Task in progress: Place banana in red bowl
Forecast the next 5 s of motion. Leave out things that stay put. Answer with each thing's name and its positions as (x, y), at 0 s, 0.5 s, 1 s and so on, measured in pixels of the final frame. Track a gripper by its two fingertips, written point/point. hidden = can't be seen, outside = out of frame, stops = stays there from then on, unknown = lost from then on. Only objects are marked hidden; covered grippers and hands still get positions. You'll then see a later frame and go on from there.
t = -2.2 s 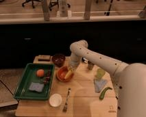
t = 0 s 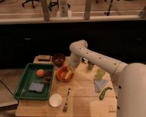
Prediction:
robot's right gripper: (71, 72)/(70, 71) (71, 73)/(69, 71) (75, 74)/(65, 68) (75, 74)/(62, 67) stops

